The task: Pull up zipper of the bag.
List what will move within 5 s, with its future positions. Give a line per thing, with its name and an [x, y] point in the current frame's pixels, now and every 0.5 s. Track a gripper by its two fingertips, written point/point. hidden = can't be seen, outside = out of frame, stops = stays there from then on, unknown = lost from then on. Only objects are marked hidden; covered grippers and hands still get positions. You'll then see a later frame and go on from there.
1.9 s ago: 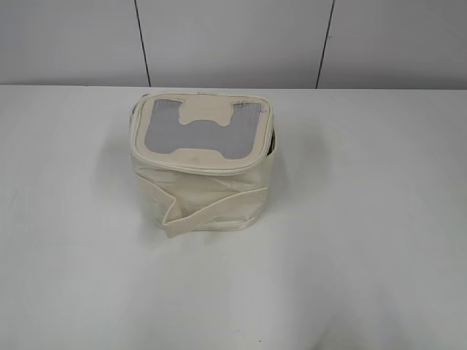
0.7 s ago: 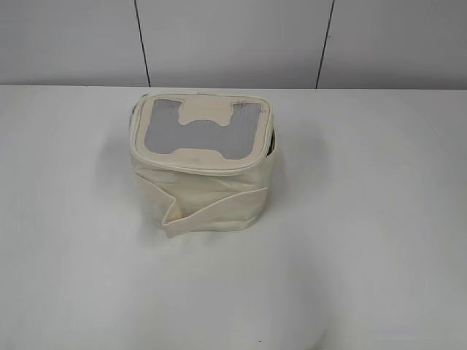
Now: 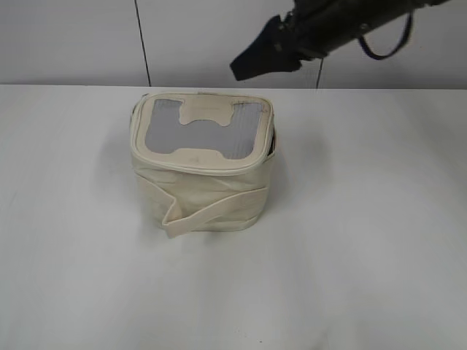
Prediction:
cream fabric bag with mesh lid: [202, 161] [202, 161] [202, 162] [203, 164] [204, 169] stops
metal ring zipper pull: hidden hidden hidden hidden [136, 121] [136, 123] [136, 123] [135, 123] [134, 123] [128, 112] [117, 122]
robot's left gripper: outside outside outside outside outside [37, 68]/[50, 70] [104, 120]/[112, 133] [118, 106]/[129, 124] [131, 116]/[139, 130] [135, 120]/[135, 120] [100, 133]/[100, 133]
robot's right gripper: [236, 68]/[250, 61] [185, 82]/[197, 76] [171, 93]/[183, 87] [178, 104]/[179, 103] [178, 115]/[179, 114] [178, 115]/[179, 114] [177, 115]/[178, 114] [177, 114]/[178, 113] [177, 114]/[178, 113] [177, 112]/[178, 112] [175, 110]/[177, 110]

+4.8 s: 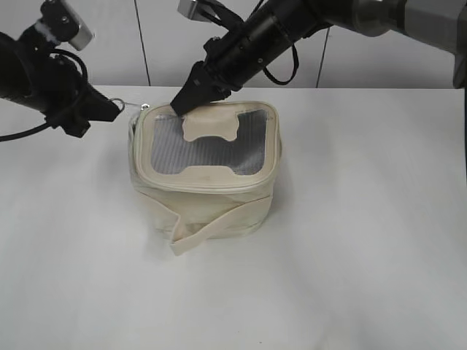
metal ring zipper pull: [124, 105] [110, 154] [133, 197] [159, 210] [180, 213] [198, 215] [202, 213] [204, 212] [203, 211] [205, 210] [207, 209]
robot's left gripper: [114, 112]/[114, 112] [89, 156]/[89, 156] [127, 220]/[127, 220] [180, 244]/[180, 244] [220, 226]/[221, 228] [174, 138]/[189, 148] [201, 66]/[213, 71] [221, 100]/[231, 108] [217, 113]/[218, 114] stops
robot's right gripper: [176, 111]/[178, 111] [173, 108]/[175, 108] [169, 110]/[171, 110] [169, 109]/[171, 109] [173, 104]/[176, 105] [284, 48]/[294, 54] [297, 126]/[308, 126] [296, 133]/[308, 131] [295, 129]/[307, 127] [286, 142]/[297, 133] [269, 155]/[281, 147]

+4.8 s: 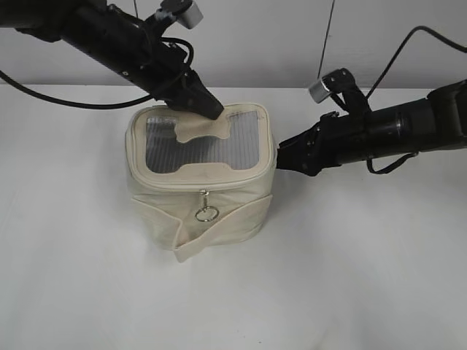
cream fabric bag with mesh lid: [201, 175] [201, 175] [201, 175] [201, 175] [200, 174] [201, 173] [199, 170] [197, 167] stops
metal ring zipper pull: [207, 209] [207, 209] [205, 209] [206, 208] [208, 205] [207, 205] [199, 201] [191, 197] stops
metal ring zipper pull: hidden hidden hidden hidden hidden [279, 152] hidden hidden [221, 199] [217, 201] [214, 202]
robot's left gripper: [216, 112]/[218, 113] [216, 111]/[218, 113] [216, 112]/[217, 113] [216, 111]/[217, 113] [214, 110]/[215, 111] [215, 109]/[216, 110] [218, 105]/[220, 105] [223, 104]/[225, 105] [222, 102]/[225, 104] [162, 42]/[174, 44] outside
robot's right gripper: [270, 159]/[282, 150] [266, 149]/[278, 141] [265, 155]/[276, 146] [262, 147]/[274, 138] [258, 135]/[258, 135] [286, 157]/[287, 157] [282, 205]/[282, 204] [194, 216]/[194, 216] [189, 224]/[193, 222] [300, 218]/[328, 207] outside

